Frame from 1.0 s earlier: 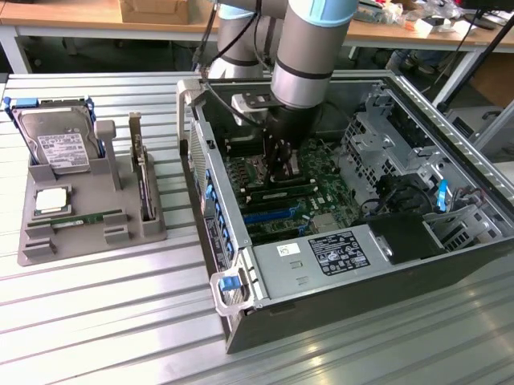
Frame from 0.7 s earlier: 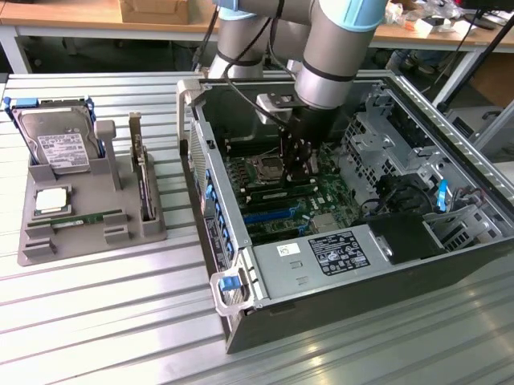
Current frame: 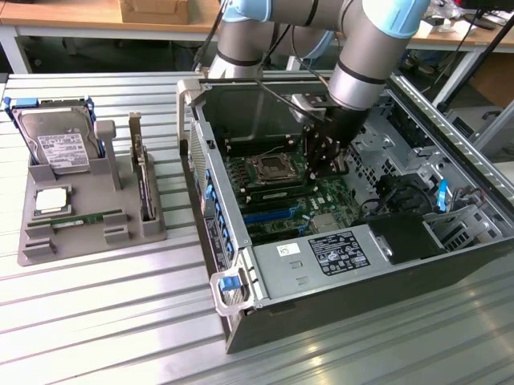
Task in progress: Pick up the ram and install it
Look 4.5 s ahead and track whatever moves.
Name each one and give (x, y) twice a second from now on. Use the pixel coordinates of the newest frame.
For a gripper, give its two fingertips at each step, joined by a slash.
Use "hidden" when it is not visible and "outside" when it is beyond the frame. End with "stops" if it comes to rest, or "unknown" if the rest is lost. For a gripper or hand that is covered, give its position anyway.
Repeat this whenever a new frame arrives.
gripper: (310, 183)/(310, 183) (329, 180)/(329, 180) (333, 174)/(333, 174) (335, 171)/(335, 171) stops

